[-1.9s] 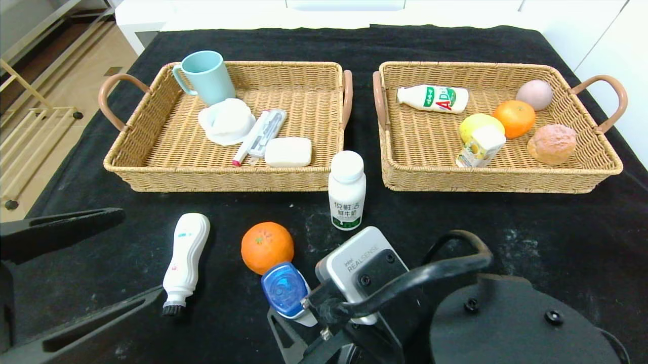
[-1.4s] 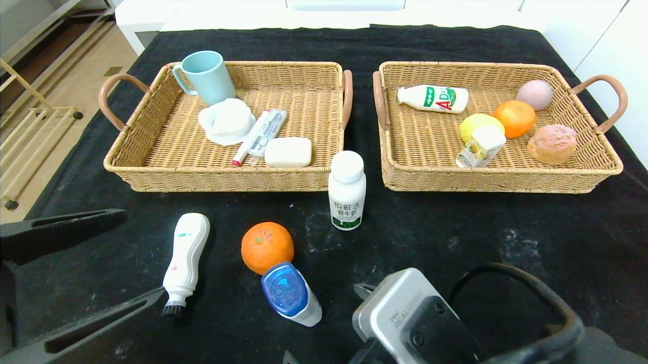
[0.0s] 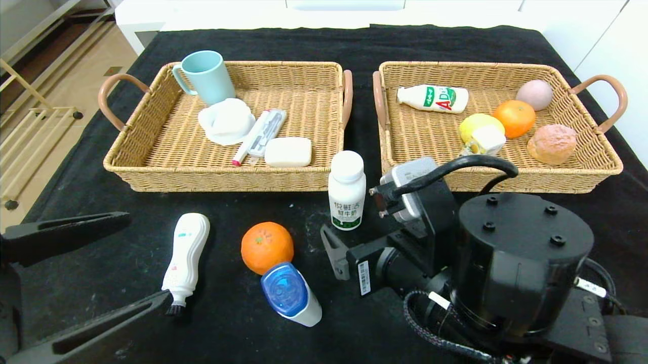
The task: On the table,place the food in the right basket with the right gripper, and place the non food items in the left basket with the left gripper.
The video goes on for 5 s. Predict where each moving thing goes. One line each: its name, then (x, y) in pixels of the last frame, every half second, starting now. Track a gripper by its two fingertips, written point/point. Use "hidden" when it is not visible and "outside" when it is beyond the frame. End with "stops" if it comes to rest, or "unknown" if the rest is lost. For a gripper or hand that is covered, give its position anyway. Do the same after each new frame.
white milk bottle: (346, 190) (346, 190) (346, 190) (346, 190) (347, 190) (350, 188) (358, 185) (366, 181) (396, 162) (440, 123) (454, 91)
left gripper: (131, 216)/(171, 293) (132, 218)/(172, 294) (132, 218)/(172, 295) (132, 217)/(172, 294) (132, 217)/(172, 294) (132, 218)/(173, 296) (135, 220)/(175, 300) (137, 222)/(176, 303) (139, 225)/(179, 307) (143, 228)/(183, 310) (144, 230)/(183, 311)
right gripper: (323, 226)/(373, 191) (323, 201)/(371, 173) (316, 192)/(369, 172) (312, 192)/(367, 174) (316, 193)/(363, 178) (326, 192)/(361, 181) (333, 190)/(370, 180) (340, 187)/(379, 178) (368, 168)/(409, 159) (411, 127)/(446, 119) (427, 93)/(459, 88)

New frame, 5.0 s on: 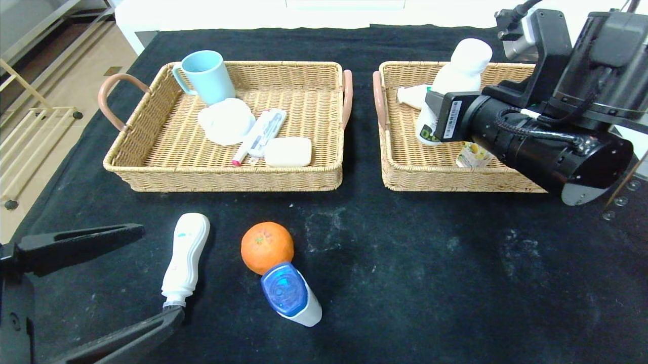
white milk bottle: (454, 91) (436, 90) (434, 104) (434, 119) (435, 130) stops
left gripper: (144, 230)/(183, 311) (143, 228)/(182, 310) (141, 226)/(181, 308) (140, 224)/(179, 306) (141, 220)/(181, 299) (153, 219)/(199, 286) (162, 220)/(207, 265) (174, 231)/(201, 257) (186, 235)/(201, 248) (195, 231)/(211, 244) (201, 234)/(216, 249)
right gripper: (427, 93)/(459, 88) (413, 92)/(443, 87) (406, 110)/(443, 101) (399, 128)/(445, 116) (398, 169)/(445, 148) (421, 217)/(456, 182) (427, 236)/(457, 195) (438, 236)/(468, 196) (449, 235)/(478, 196) (453, 231)/(482, 192) (453, 231)/(483, 192)

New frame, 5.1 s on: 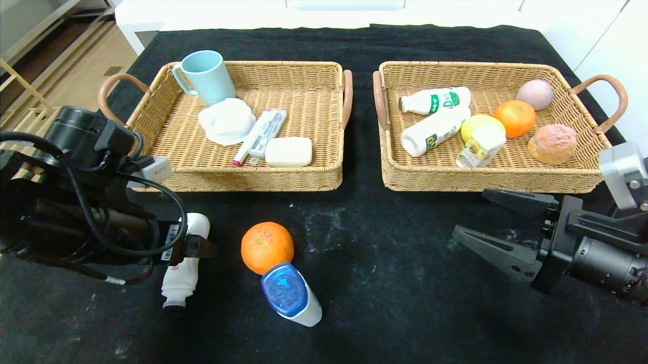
white bottle with black brush tip: (185, 262) (185, 262) (185, 262) (182, 263) (181, 264) (174, 258) (161, 214) (177, 157) (205, 114) (231, 96) (260, 125)
left gripper: (201, 235)/(217, 250) (186, 248)/(220, 257) (173, 254)/(211, 263) (176, 254)/(201, 261) (176, 255)/(198, 262) (170, 249)/(193, 256) (161, 208)/(186, 213) (176, 158)/(201, 159) (202, 119)/(226, 118) (227, 100)/(251, 98) (233, 99)/(270, 98)

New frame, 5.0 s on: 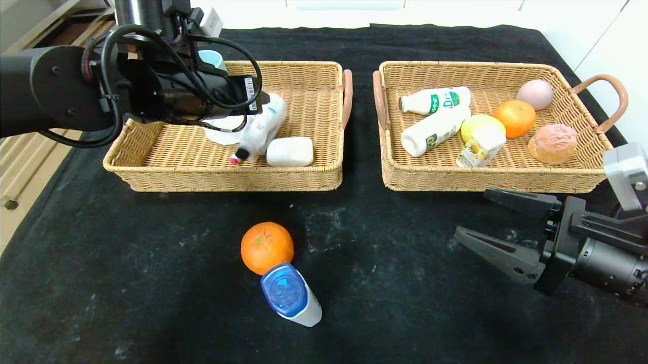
left gripper: (233, 99)/(270, 98) (244, 102)/(281, 101) (245, 115)/(277, 117) (244, 137)/(270, 143) (222, 175)/(256, 192) (182, 221)/(238, 256) (184, 262)/(235, 316) (205, 278)/(253, 344) (230, 275)/(279, 342) (249, 268)/(300, 334) (268, 262)/(321, 327)
right gripper: (455, 231)/(484, 192) (455, 232)/(483, 193) (455, 233)/(483, 194) (453, 235)/(482, 195) (451, 238)/(480, 198) (448, 240)/(477, 200) (445, 245)/(473, 204) (442, 248)/(471, 207) stops

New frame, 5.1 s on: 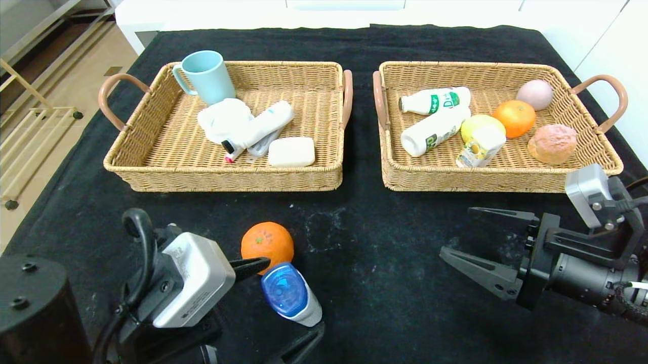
shampoo bottle with blue cap: (293, 295) (293, 295) (293, 295) (293, 295) (291, 291) (291, 291) (289, 286) (283, 254) (279, 196) (282, 138) (286, 109)
left gripper: (270, 261)/(324, 326) (278, 255)/(333, 317) (281, 250)/(337, 309) (283, 251)/(337, 305) (277, 259)/(327, 292) (277, 259)/(327, 292) (276, 255)/(325, 287) (271, 226)/(321, 252) (268, 174)/(318, 192) (274, 122)/(317, 134) (278, 96)/(316, 104)

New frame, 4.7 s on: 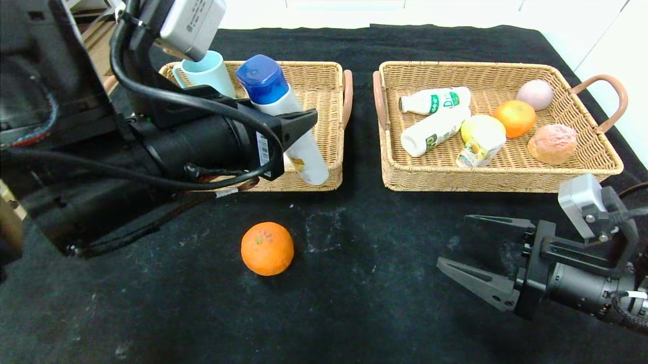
shampoo bottle with blue cap: (283, 119) (288, 103) (292, 87) (297, 79) (303, 91) (297, 111) (289, 123) (291, 129) (292, 130) stops
left gripper: (275, 105)/(317, 114) (279, 92)/(315, 99) (282, 78)/(314, 83) (287, 71)/(315, 75) (289, 74)/(323, 82) (280, 78)/(329, 90) (277, 96)/(320, 110) (269, 130)/(309, 144) (259, 171)/(301, 186) (253, 207)/(296, 224) (253, 230)/(294, 249)

